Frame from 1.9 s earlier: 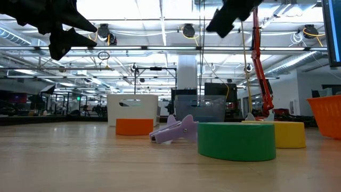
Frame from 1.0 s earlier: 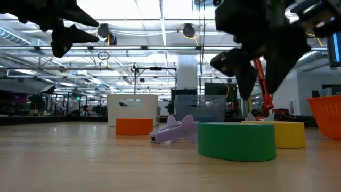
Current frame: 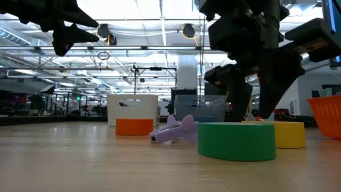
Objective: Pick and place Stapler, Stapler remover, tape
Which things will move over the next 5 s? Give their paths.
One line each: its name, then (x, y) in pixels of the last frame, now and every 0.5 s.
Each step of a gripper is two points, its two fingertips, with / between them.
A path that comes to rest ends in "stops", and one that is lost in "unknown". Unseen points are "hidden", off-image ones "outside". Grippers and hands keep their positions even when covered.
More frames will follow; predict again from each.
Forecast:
yellow tape roll: (274, 134) (275, 134) (271, 123) (240, 77) (192, 21) (181, 59) (191, 95) (199, 106) (200, 110) (201, 112) (201, 115)
robot's right gripper: (260, 116)/(240, 118) (265, 133)/(244, 134) (253, 132)/(249, 132) (221, 77)/(218, 78) (182, 16)/(181, 18) (178, 61)/(178, 61) (192, 97)/(193, 97) (199, 107)/(199, 107) (199, 106)/(199, 106) (199, 107)/(200, 106) (193, 58)/(193, 59)

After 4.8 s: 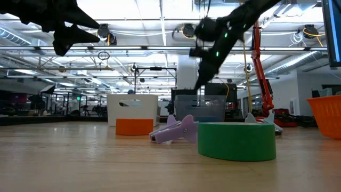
orange tape roll: (134, 127) (134, 127) (134, 127) (134, 127) (134, 127) (134, 127) (134, 127) (134, 127) (131, 126) (131, 126) (149, 98)
robot's left gripper: (101, 39)/(100, 26) (100, 39)/(101, 25) (110, 11)/outside (129, 29)/(132, 13) (136, 77)/(142, 66) (134, 104)/(144, 95) (128, 112)/(138, 104) (127, 128)/(138, 122) (131, 110)/(142, 103) (123, 131)/(134, 127) (125, 131)/(133, 128)
robot's right gripper: (195, 89)/(196, 88) (210, 32)/(210, 34) (238, 32)/(237, 33) (242, 45)/(242, 45) (244, 47)/(244, 47) stops

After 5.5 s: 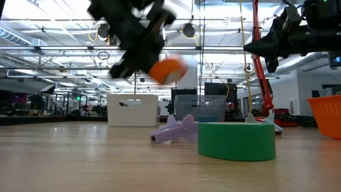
orange tape roll: (167, 70) (181, 78) (194, 86) (198, 101) (195, 106) (189, 112) (188, 114) stops
robot's left gripper: (163, 85)/(165, 83) (189, 44)/(191, 43) (195, 83)/(196, 82) (193, 105)/(195, 105) (186, 107)/(188, 107) (184, 108)/(187, 107) (183, 101)/(191, 99) (187, 72)/(193, 67) (208, 42)/(210, 33) (232, 62)/(236, 51) (233, 101)/(237, 95)

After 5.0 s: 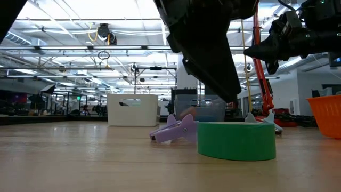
green tape roll: (237, 141) (233, 138) (229, 135) (226, 54) (207, 60) (196, 93) (195, 105) (194, 110) (194, 112) stops
robot's left gripper: (233, 101)/(237, 95) (233, 124)/(238, 121) (230, 139)/(233, 139) (231, 61)/(233, 59) (204, 58)/(205, 57) (194, 98)/(195, 97) (191, 106)/(192, 106) (190, 110)/(192, 111) (189, 111)/(193, 111) (185, 89)/(192, 87) (181, 64)/(188, 55)

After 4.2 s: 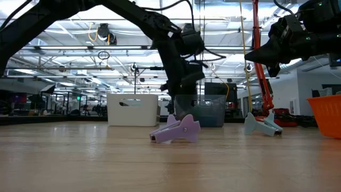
purple staple remover: (175, 130) (175, 130) (175, 130) (175, 130) (173, 130) (172, 130) (173, 130) (174, 130) (195, 102) (220, 67) (245, 33)
robot's left gripper: (187, 109)/(193, 109) (186, 72)/(194, 66) (179, 61)/(185, 53) (167, 100)/(179, 96) (163, 120)/(177, 116) (158, 121)/(172, 117) (157, 122)/(172, 119) (167, 125)/(176, 123) (178, 122)/(179, 122) (191, 104)/(191, 104) (234, 36)/(234, 36)
robot's right gripper: (244, 57)/(244, 57) (245, 57)/(244, 57) (245, 57)/(244, 57) (245, 59)/(245, 59) (245, 59)/(245, 59) (245, 59)/(245, 59) (245, 59)/(245, 59) (245, 59)/(245, 59) (245, 59)/(245, 59) (245, 59)/(245, 59) (255, 42)/(255, 43)

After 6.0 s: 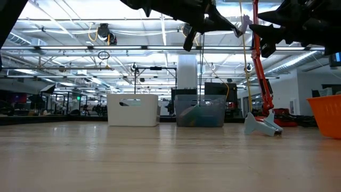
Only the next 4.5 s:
purple staple remover: (242, 26) (242, 25) (242, 25) (241, 25) (239, 25) (238, 25) (238, 26) (237, 26) stops
robot's left gripper: (233, 25)/(233, 25) (232, 26)/(232, 26) (232, 24)/(232, 24) (231, 24)/(231, 24) (231, 24)/(231, 24) (230, 24)/(230, 24) (230, 24)/(230, 24) (230, 25)/(232, 22) (228, 31)/(237, 15) (213, 52)/(221, 39)
robot's right gripper: (256, 17)/(249, 27) (254, 19)/(249, 27) (251, 21)/(248, 27) (250, 20)/(247, 26) (246, 21)/(243, 27) (245, 21)/(243, 27) (244, 24)/(244, 24) stops

